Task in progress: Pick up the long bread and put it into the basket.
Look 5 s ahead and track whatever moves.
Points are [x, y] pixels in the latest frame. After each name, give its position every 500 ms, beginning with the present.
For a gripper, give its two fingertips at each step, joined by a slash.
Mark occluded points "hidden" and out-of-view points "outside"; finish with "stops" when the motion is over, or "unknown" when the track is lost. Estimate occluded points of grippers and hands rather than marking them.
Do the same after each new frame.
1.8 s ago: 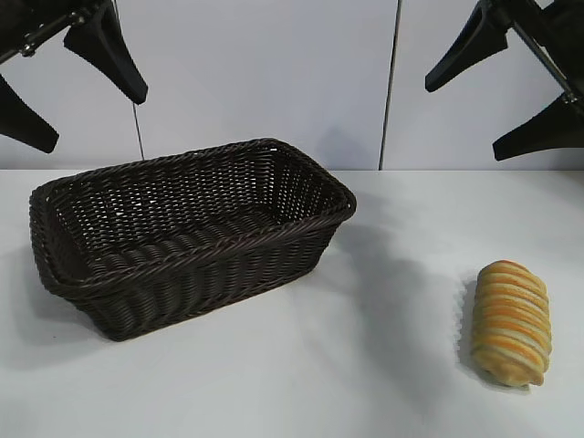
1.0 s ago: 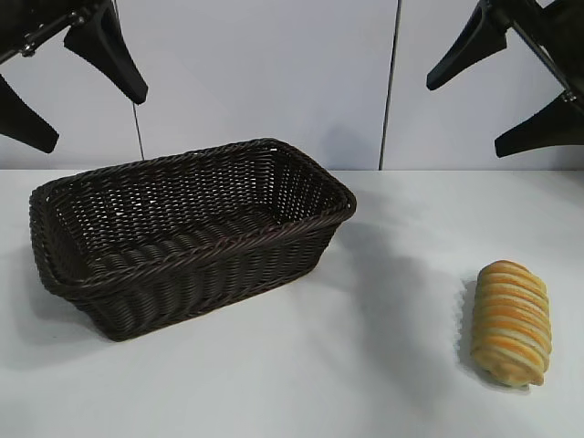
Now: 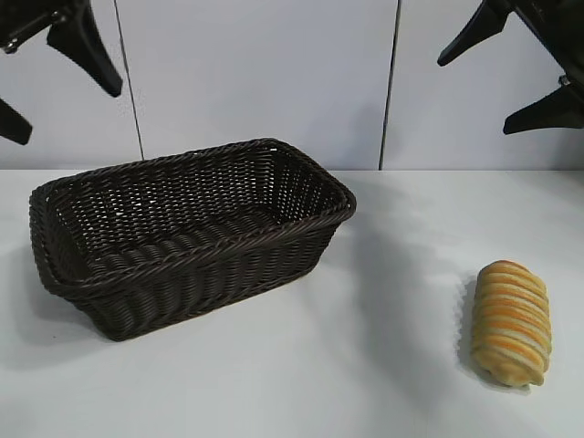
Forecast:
dark wicker basket: [191, 237] [193, 239] [196, 240] [198, 242] [202, 227] [222, 179] [237, 187] [247, 221] [253, 239] stops
left gripper: [118, 93]/[26, 141] [105, 146]/[30, 174] [93, 198]/[33, 208] [81, 251]/[36, 241] [91, 225]/[48, 217] [114, 171]/[72, 162] [137, 170]/[87, 169] [158, 194]/[96, 204] [170, 206]/[100, 222] outside outside
right gripper: [439, 63]/[505, 129] [439, 66]/[506, 131] [440, 69]/[507, 133] [440, 72]/[508, 135] [440, 73]/[508, 136] stops

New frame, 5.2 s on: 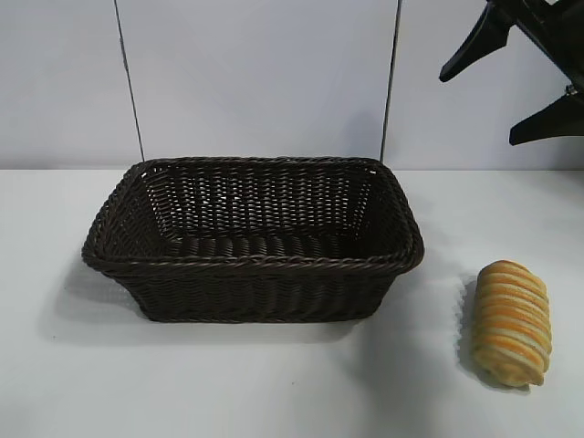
right gripper: [441, 78]/[511, 140] [441, 80]/[511, 140] [441, 84]/[512, 142] [442, 87]/[513, 144] [444, 90]/[516, 146] [445, 91]/[518, 145] [446, 92]/[519, 144] [452, 93]/[527, 140] [465, 111]/[546, 154] [474, 155]/[560, 192] [482, 203]/[573, 233]

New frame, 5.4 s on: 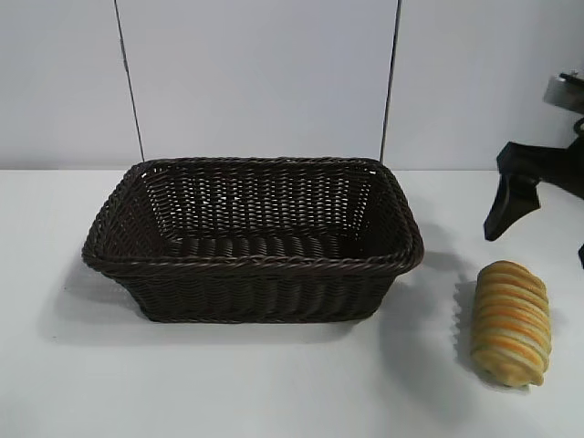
long striped bread: [511, 323] [511, 323] [511, 323] [511, 323] [514, 325] [517, 259] [492, 188] [435, 137] [328, 153] [303, 190] [289, 206]
right gripper: [488, 238]/[582, 263] [469, 262]/[562, 280] [459, 277]/[552, 292] [464, 282]/[557, 295] [485, 308]/[547, 312] [497, 249]/[544, 248] [475, 177]/[518, 176] [420, 127]/[460, 124] [314, 148]/[345, 141] [288, 190]/[309, 178] [272, 210]/[293, 195]

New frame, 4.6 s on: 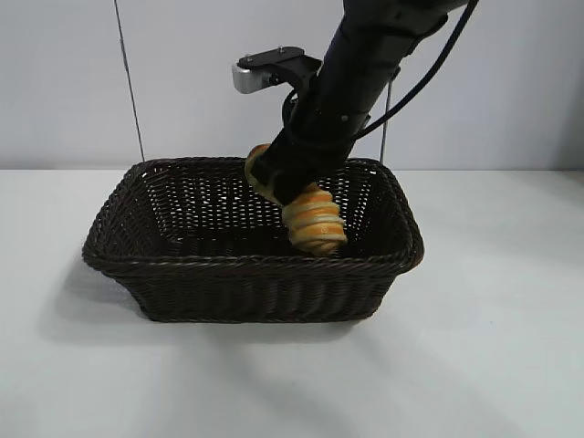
long striped bread: [296, 200] [285, 209] [213, 234] [209, 234] stops
right gripper: [281, 202]/[299, 189] [268, 210]/[292, 194] [248, 137]/[311, 117] [316, 76]/[390, 69] outside outside outside outside outside outside outside

